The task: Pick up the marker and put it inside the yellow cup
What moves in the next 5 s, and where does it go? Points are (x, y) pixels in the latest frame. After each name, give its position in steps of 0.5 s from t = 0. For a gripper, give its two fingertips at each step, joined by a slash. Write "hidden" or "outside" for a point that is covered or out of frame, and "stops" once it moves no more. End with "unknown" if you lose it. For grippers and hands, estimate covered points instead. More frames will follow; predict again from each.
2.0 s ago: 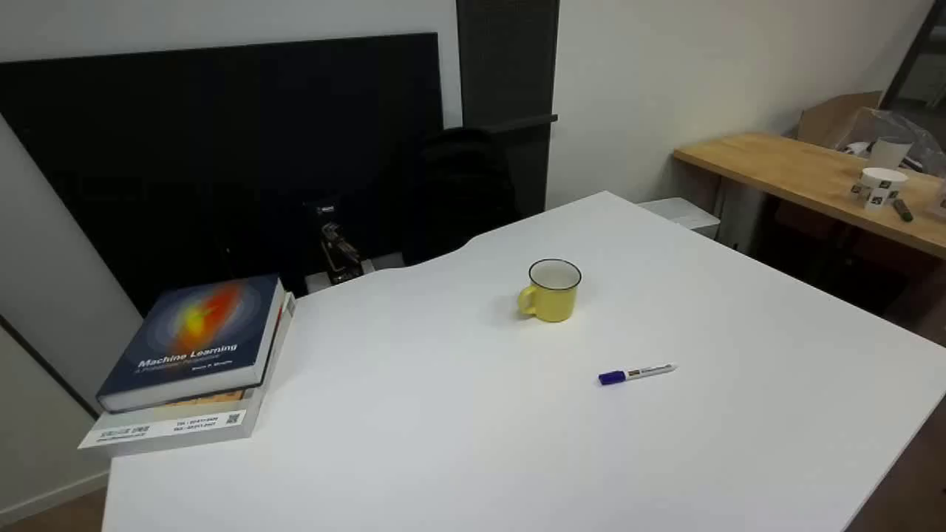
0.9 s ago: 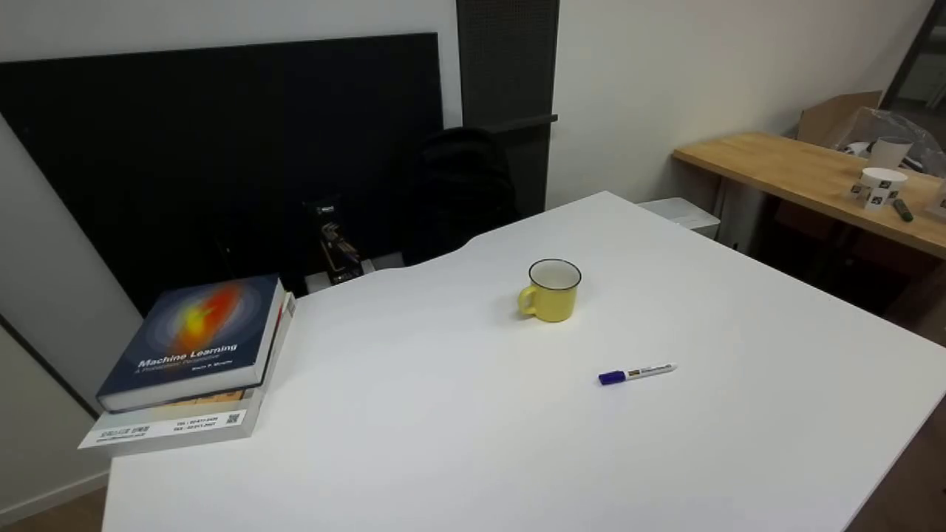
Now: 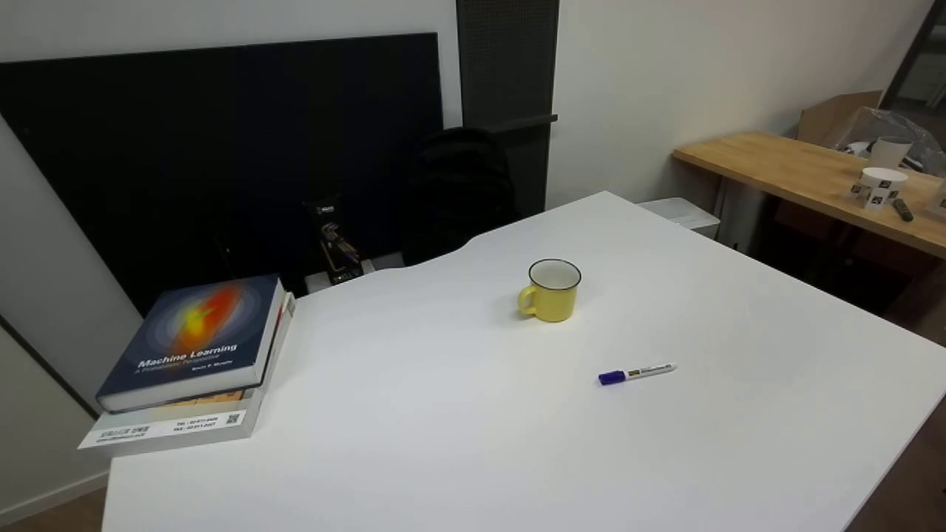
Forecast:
gripper: outside outside (936, 171)/(919, 198) (894, 175)/(929, 201) (886, 178)/(939, 208) (886, 178)/(939, 208) (894, 218)/outside (822, 218)/(872, 253) (744, 213)/(776, 247) (666, 244)/(697, 273) (648, 262)/(672, 291)

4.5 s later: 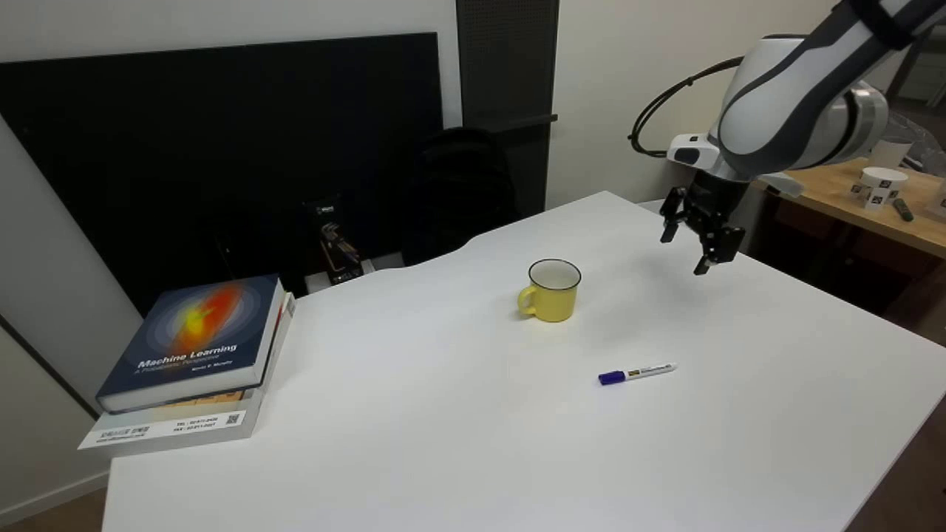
white marker with purple cap: (637, 374) (637, 374) (637, 374) (637, 374) (637, 374) (637, 374) (637, 374) (637, 374) (635, 364) (670, 343) (716, 285)
gripper: (669, 242)/(700, 271) (649, 261)/(674, 289) (638, 289)/(659, 319) (640, 312)/(661, 343) (640, 329)/(668, 361) (629, 334)/(655, 370) (631, 333)/(653, 370) (633, 343)/(653, 378) (644, 353)/(652, 368) (690, 345)/(693, 352) (738, 285)/(740, 290)

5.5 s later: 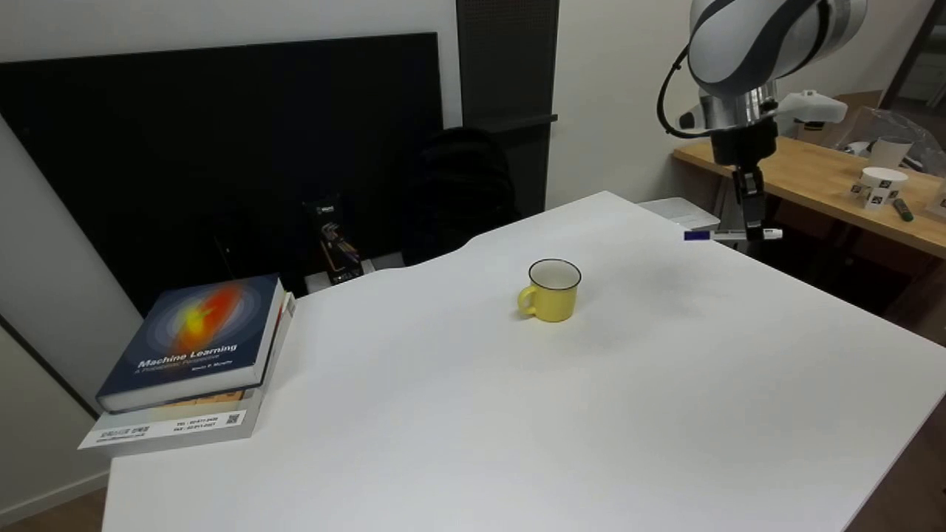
white marker with purple cap: (732, 235) (710, 208) (671, 207) (639, 219) (606, 231) (604, 245) (625, 257) (648, 250) (644, 244) stops
gripper: (754, 235)/(755, 240) (730, 208)/(731, 212) (690, 207)/(691, 211) (646, 213)/(647, 216) (624, 228)/(626, 232) (620, 243)/(623, 246) (643, 252)/(646, 254) (669, 242)/(672, 244) (663, 237)/(666, 239) stops

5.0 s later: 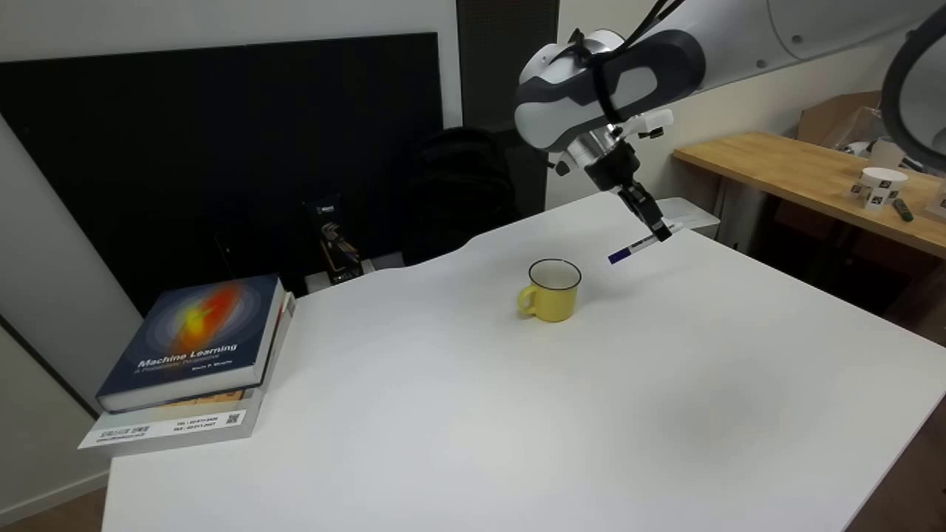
white marker with purple cap: (643, 244) (643, 244) (630, 249) (615, 254) (602, 256) (593, 258) (582, 261) (581, 264) (567, 274) stops
gripper: (662, 236)/(665, 238) (662, 236)/(665, 238) (655, 239)/(658, 241) (625, 248)/(629, 251) (621, 237)/(625, 241) (607, 244)/(612, 248) (595, 249)/(600, 252) (593, 249)/(598, 252) (591, 248)/(602, 255) (586, 239)/(611, 254) (605, 224)/(623, 242)

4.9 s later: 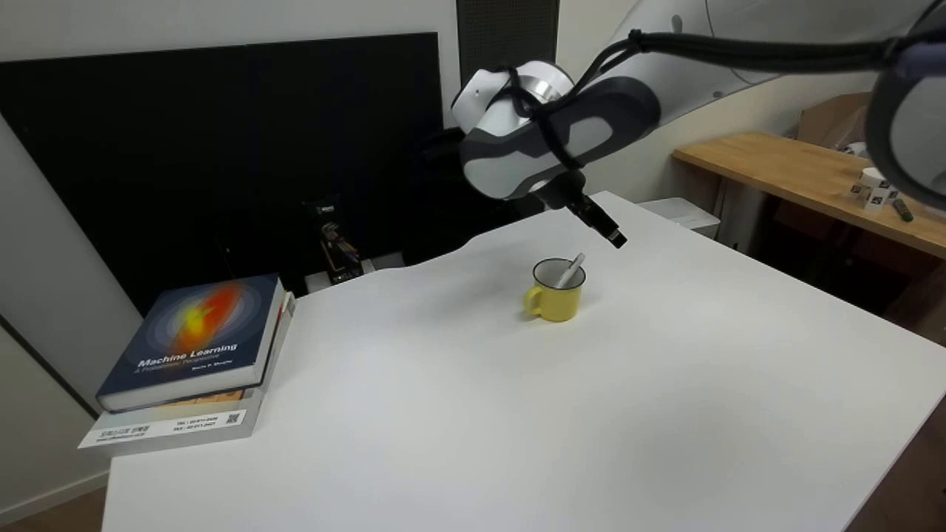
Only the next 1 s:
gripper: (599, 226)/(620, 244) (623, 220)/(632, 238) (619, 216)/(617, 234)

